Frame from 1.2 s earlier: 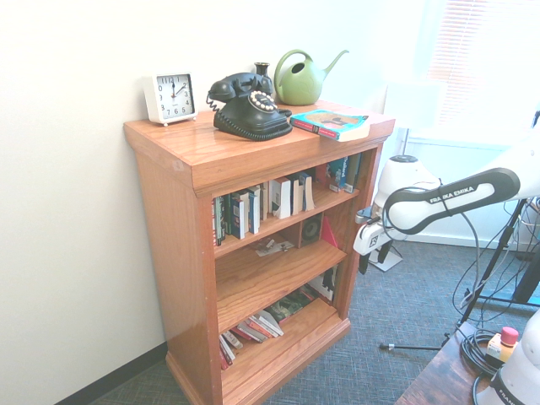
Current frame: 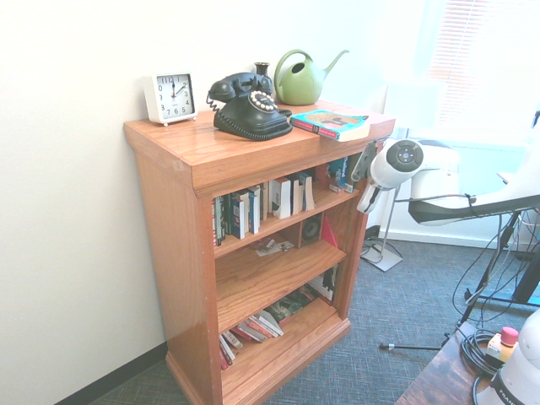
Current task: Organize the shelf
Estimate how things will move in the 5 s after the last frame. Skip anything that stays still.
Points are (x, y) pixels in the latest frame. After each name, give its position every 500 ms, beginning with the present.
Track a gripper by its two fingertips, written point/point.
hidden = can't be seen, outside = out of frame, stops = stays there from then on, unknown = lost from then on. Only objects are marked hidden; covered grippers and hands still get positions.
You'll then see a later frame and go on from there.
teal and red paperback book: (330, 125) (330, 125) (330, 125) (330, 125) (330, 125) (330, 125) (330, 125) (330, 124) (337, 116) (359, 110) (393, 122)
robot gripper: (360, 196)/(375, 170) (360, 170)/(372, 143) (357, 159)/(367, 131) (343, 153)/(352, 123) (336, 146)/(344, 117) (335, 144)/(343, 115) (335, 140)/(343, 114) (339, 133)/(343, 119) (346, 124)/(350, 114) (367, 116)/(372, 107) (398, 126)/(404, 118)

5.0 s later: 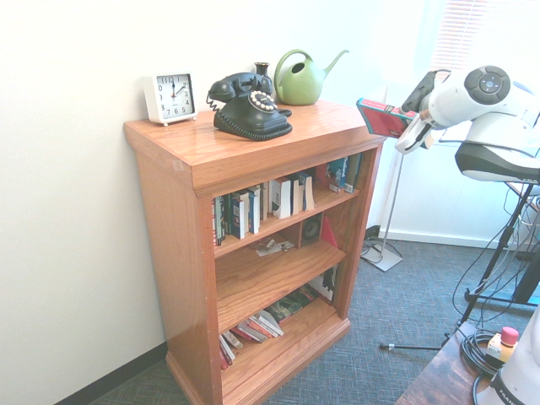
teal and red paperback book: (393, 122) (400, 165) (384, 179) (369, 194) (348, 196) (337, 195) (330, 196) (324, 195) (320, 191) stops
robot gripper: (398, 126)/(404, 118) (404, 167)/(410, 161) (389, 182)/(394, 176) (373, 197)/(378, 191) (353, 198)/(358, 192) (340, 197)/(345, 191) (331, 198)/(336, 192) (323, 196)/(328, 191) (317, 191)/(324, 186) (312, 190)/(322, 183) (312, 192)/(325, 182)

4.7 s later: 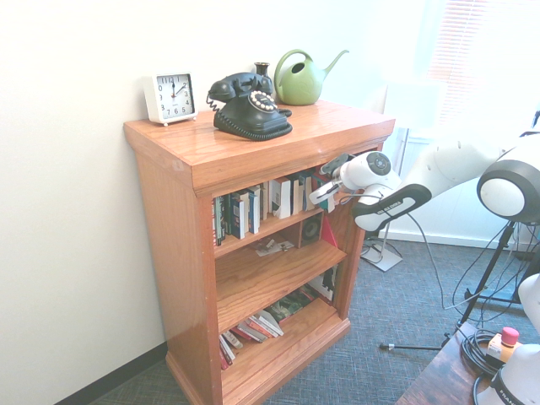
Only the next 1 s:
robot gripper: (310, 190)/(321, 182) (312, 194)/(328, 183) (314, 198)/(334, 183)

